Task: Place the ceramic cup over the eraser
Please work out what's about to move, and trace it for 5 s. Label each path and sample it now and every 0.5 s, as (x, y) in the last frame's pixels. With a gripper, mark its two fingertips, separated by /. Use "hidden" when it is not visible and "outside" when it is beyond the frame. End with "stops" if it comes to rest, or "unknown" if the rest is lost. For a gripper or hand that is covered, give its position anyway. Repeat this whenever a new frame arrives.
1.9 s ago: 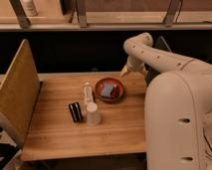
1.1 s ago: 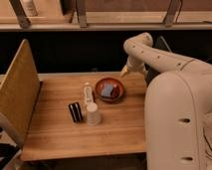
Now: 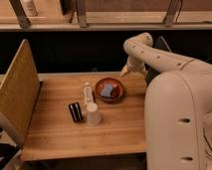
robot's right gripper: (122, 78)/(143, 76) (120, 80)/(140, 77) (121, 85)/(141, 81) (123, 93)/(145, 87) (117, 97)/(139, 90) (115, 99)/(136, 90) (98, 110)/(116, 95) (87, 120)/(104, 101) (72, 121)/(88, 101) (70, 119)/(85, 99) (78, 112)/(91, 93)

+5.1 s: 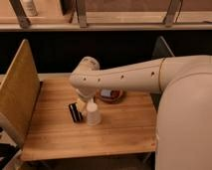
white ceramic cup: (93, 114) (93, 114) (93, 114) (93, 115) (92, 117) (93, 116) (97, 108) (98, 98) (86, 96) (74, 94) (67, 99)
robot's right gripper: (79, 111)/(93, 92) (80, 115)/(94, 97) (85, 118)/(99, 101) (81, 120)/(96, 105) (86, 118)/(93, 109) (90, 112)/(91, 111) (97, 103)/(98, 102) (97, 90)/(98, 89) (85, 83)/(86, 82) (71, 88)/(72, 87) (63, 94)/(64, 92)

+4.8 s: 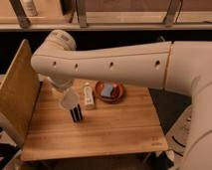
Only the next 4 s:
white ceramic cup: (68, 98) (66, 101) (70, 100) (72, 101) (73, 105) (72, 111) (74, 114) (76, 112) (77, 112)
robot's right gripper: (64, 92)/(65, 90) (62, 95)/(63, 94) (65, 95)/(66, 93) (69, 94)/(70, 93) (71, 99)/(72, 97) (69, 104)/(70, 103) (72, 107)/(73, 106) (73, 105)/(74, 104) (74, 105)/(75, 104)

